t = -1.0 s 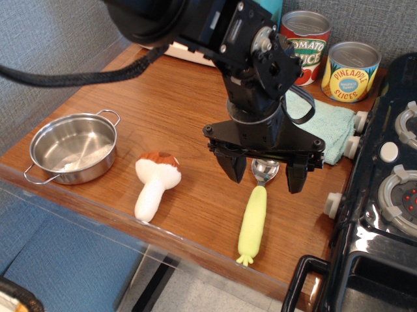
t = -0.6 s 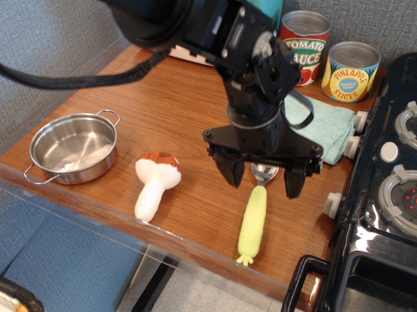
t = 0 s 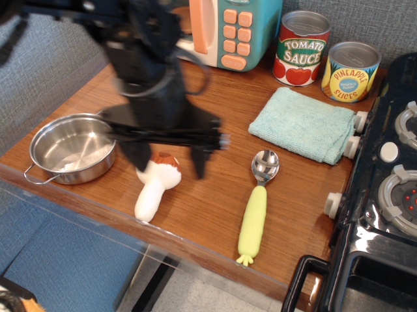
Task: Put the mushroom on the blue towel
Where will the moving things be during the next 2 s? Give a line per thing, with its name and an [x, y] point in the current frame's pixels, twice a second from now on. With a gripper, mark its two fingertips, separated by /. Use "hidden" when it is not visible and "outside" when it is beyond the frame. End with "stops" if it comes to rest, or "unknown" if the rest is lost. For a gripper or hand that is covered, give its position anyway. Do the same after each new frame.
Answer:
white and brown plush mushroom: [156, 183] [154, 182] [145, 181] [185, 117] [274, 101]
black robot gripper: [142, 171]/[199, 179] [123, 197]/[171, 209] [127, 205]/[154, 214] [175, 138]/[201, 139] [263, 123]/[286, 125]

